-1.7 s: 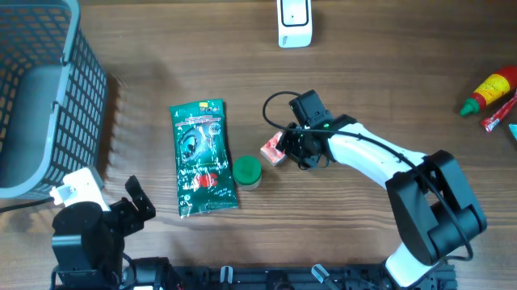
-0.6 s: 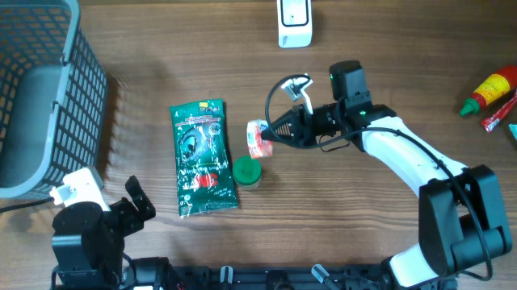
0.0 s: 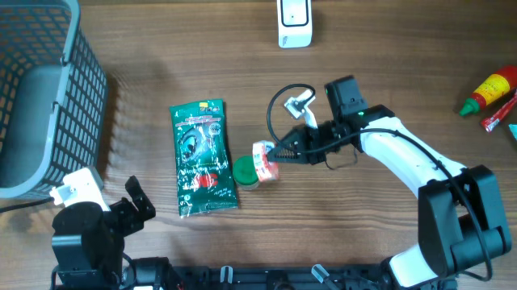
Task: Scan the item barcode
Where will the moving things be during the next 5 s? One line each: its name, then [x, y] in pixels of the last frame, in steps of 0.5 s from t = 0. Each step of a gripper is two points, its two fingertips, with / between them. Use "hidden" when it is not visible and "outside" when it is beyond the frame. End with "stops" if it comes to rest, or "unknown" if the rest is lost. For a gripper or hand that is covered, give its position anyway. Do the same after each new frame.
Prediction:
small pink and white packet: [266, 161] [273, 181] [280, 201] [272, 164] [288, 109] [306, 47] hidden hidden hidden hidden hidden
robot's right gripper: [269, 157]/[268, 157] [283, 194]/[282, 194] [284, 198]/[284, 197] [273, 157]/[273, 156] [294, 95]/[294, 94] [315, 34]/[316, 33] outside [308, 5]/[309, 4] outside [454, 40]/[456, 40] [480, 54]/[491, 56]

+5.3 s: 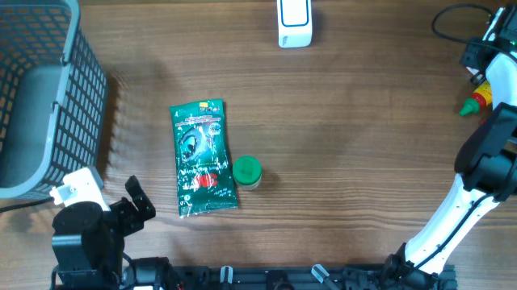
small jar with green lid: [247, 172] [247, 172] [247, 172] [247, 172] [247, 172] [250, 171] [256, 163] [261, 160] stops
robot's right gripper: [477, 53]/[490, 56] [445, 44]/[468, 50] [330, 66]/[353, 64] [242, 134]/[268, 114] [227, 169]/[252, 144] [235, 177]/[263, 154] [238, 156]/[268, 143] [236, 120]/[278, 114] [237, 135]/[278, 134] [242, 151]/[280, 150] [238, 160]/[274, 158]

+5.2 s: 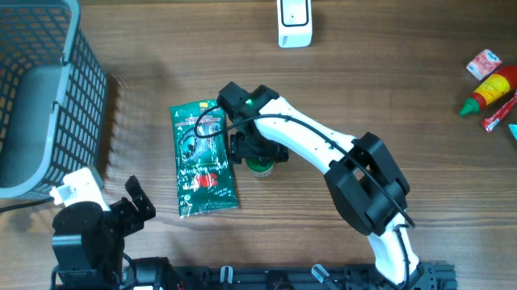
small jar with green lid: [260, 160] [260, 160] [281, 163] [291, 163] [290, 156] [288, 126] [301, 61] hidden hidden hidden hidden
robot's right gripper: [242, 161]/[274, 160] [247, 163]/[272, 162] [270, 164]/[295, 167] [275, 168]/[300, 172] [271, 161]/[296, 165] [273, 124]/[298, 127] [282, 52]/[310, 55] [283, 4]/[311, 8] outside outside [351, 22]/[375, 33]

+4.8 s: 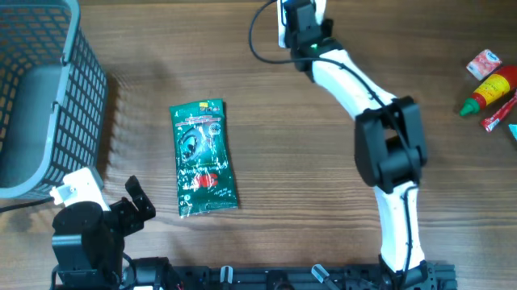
small jar with green lid: hidden hidden [418, 74] hidden [461, 84] stops
green 3M glove package: [203, 158] [203, 158] [203, 158] [203, 158] [203, 158] [207, 157] [227, 155] [247, 153] [242, 146] [239, 139] [290, 143]
robot's right gripper: [300, 20]/[325, 22] [411, 43]/[424, 65] [443, 66]/[451, 98] [428, 71]/[437, 105] [283, 85]/[316, 99] [209, 145]/[241, 136] [233, 154]/[233, 154] [282, 160]/[283, 160] [260, 155]/[261, 156] [251, 151]/[251, 151] [305, 135]/[327, 134]

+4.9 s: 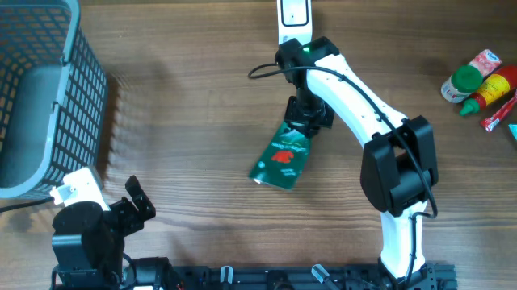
green 3M glove package: [289, 143] [292, 144] [293, 145] [294, 145] [272, 147] [237, 150] [228, 148] [226, 144] [224, 140] [230, 152] [228, 150]
robot's right gripper: [309, 135]/[312, 135] [275, 114]/[309, 117] [272, 134]/[304, 137] [262, 144]/[293, 144] [265, 166]/[266, 166] [234, 162]/[234, 162] [228, 160]/[228, 159] [215, 138]/[215, 137] [222, 142]/[222, 142] [234, 165]/[235, 166] [262, 133]/[270, 142]

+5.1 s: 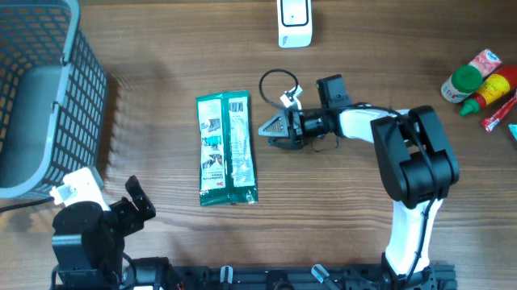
green 3M glove package: [227, 148] [218, 147] [236, 154] [283, 140] [295, 147] [280, 165] [268, 174] [255, 183] [261, 185] [257, 146] [249, 135]
robot's right gripper: [259, 134]/[268, 142] [233, 148]/[242, 150] [251, 155]/[252, 155] [304, 135]/[304, 134] [299, 150]/[299, 149] [275, 165]/[281, 161] [246, 178]/[280, 164] [255, 193]/[288, 183] [268, 197]/[269, 197] [278, 155]/[279, 154] [282, 144]/[283, 144]

